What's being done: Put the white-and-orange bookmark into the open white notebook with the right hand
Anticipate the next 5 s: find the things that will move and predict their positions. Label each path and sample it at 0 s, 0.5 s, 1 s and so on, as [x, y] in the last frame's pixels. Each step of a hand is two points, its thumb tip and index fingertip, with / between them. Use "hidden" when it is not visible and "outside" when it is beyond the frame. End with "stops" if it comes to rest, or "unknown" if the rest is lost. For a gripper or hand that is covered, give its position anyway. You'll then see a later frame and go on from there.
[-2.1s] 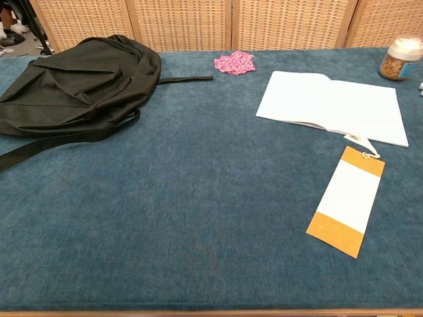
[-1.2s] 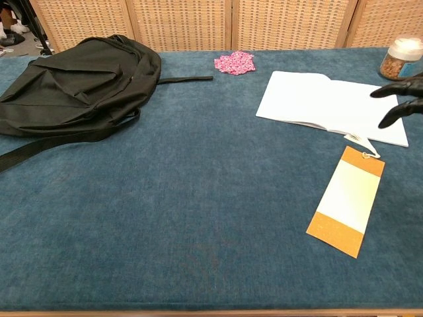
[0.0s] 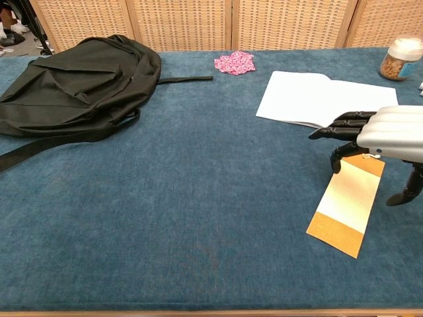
white-and-orange bookmark: [349, 197] [349, 197] [349, 198] [349, 199] [353, 197] [359, 177] [353, 92] [345, 30] [359, 55] [362, 93] [356, 98]
five-fingered robot hand: [389, 203]/[336, 171] [386, 211]/[334, 180] [383, 212]/[331, 182] [380, 212]/[328, 184] [377, 213]/[330, 186] [374, 194]/[337, 170] [367, 110]/[333, 88] [357, 43]/[328, 26] [375, 58]/[347, 48] [380, 92]/[351, 85] [376, 95]/[345, 90]

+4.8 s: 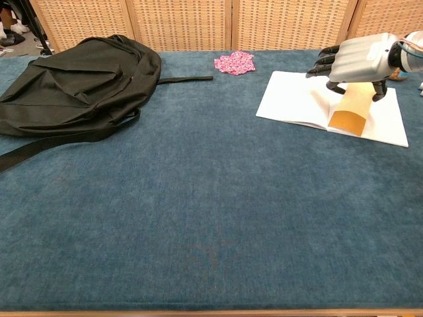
white-and-orange bookmark: [356, 101] [358, 94] [347, 97] [345, 97] [345, 97] [345, 97] [347, 99] [349, 101] [351, 104] [347, 104] [344, 104]
five-fingered robot hand: [374, 99]/[345, 92] [379, 89]/[344, 85] [371, 88]/[323, 81] [362, 84]/[350, 83] [367, 96]/[364, 95] [376, 110]/[373, 108] [383, 123]/[380, 121] [385, 131]/[382, 129] [386, 137]/[384, 134] [380, 137]/[377, 135] [373, 137]/[370, 134]

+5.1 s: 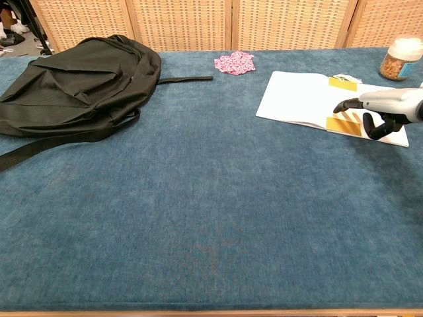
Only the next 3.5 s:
five-fingered robot hand: [372, 137]/[369, 134] [369, 134]/[367, 132] [372, 136]/[369, 133] [372, 133]/[369, 130] [372, 133]/[369, 130] [367, 118]/[365, 116] [394, 106]/[371, 35] outside

